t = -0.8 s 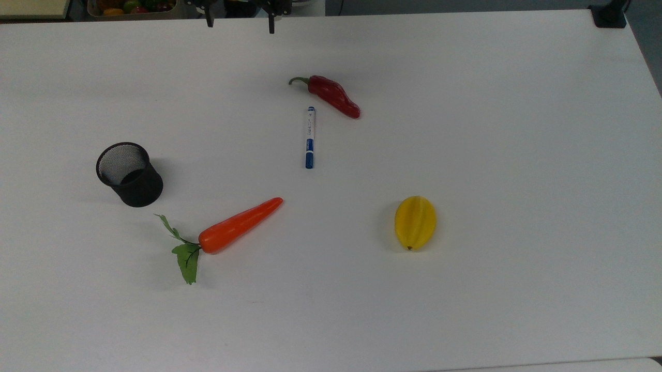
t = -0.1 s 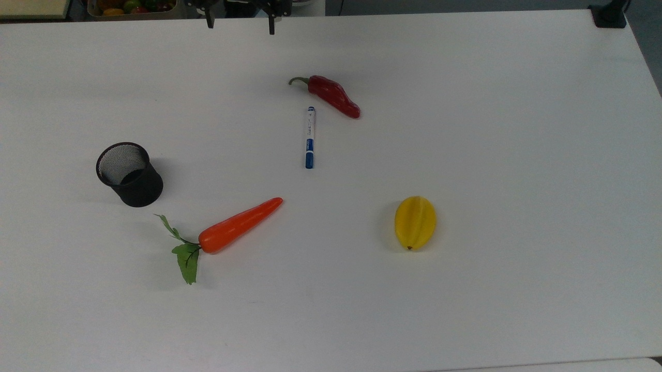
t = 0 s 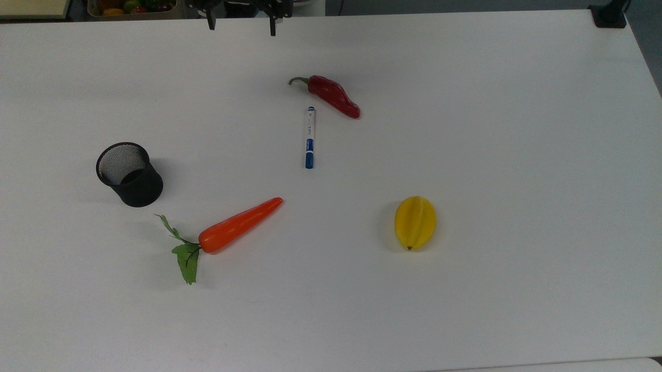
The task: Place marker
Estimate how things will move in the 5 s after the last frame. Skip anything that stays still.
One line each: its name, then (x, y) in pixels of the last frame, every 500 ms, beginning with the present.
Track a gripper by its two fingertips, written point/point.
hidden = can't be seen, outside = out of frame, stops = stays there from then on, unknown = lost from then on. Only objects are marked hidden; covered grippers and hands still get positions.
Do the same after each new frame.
white marker with blue cap: (310, 137) (310, 137) (310, 137) (310, 137) (310, 137) (307, 137) (305, 135) (297, 111) (252, 80) (184, 76) (119, 96)
gripper: (216, 30)/(271, 34) (231, 58)/(283, 62) (258, 109)/(305, 113) (275, 134)/(319, 136) (285, 157)/(323, 158) (298, 161)/(314, 162) (302, 161)/(310, 162) (292, 131)/(301, 132) (252, 94)/(261, 96) (167, 85)/(176, 87) (102, 115)/(111, 118)

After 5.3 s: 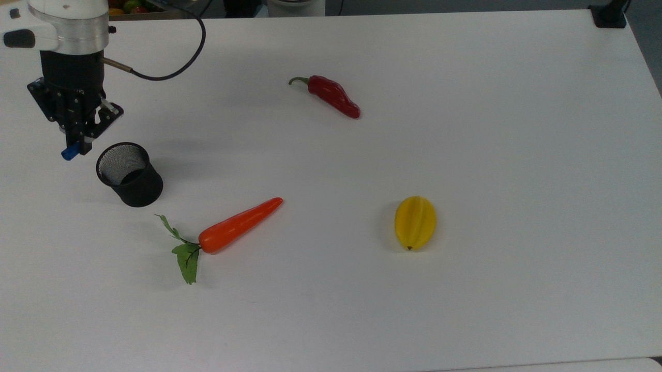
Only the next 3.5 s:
white marker with blue cap: (92, 132) (91, 159) (106, 170) (114, 174) (123, 176) stops
gripper: (77, 149)/(86, 153) (72, 175)/(81, 179) (88, 188)/(97, 191) (90, 189)/(102, 193) (75, 177)/(124, 194) (123, 169)/(175, 183) (199, 116)/(252, 124) (210, 50)/(265, 54)

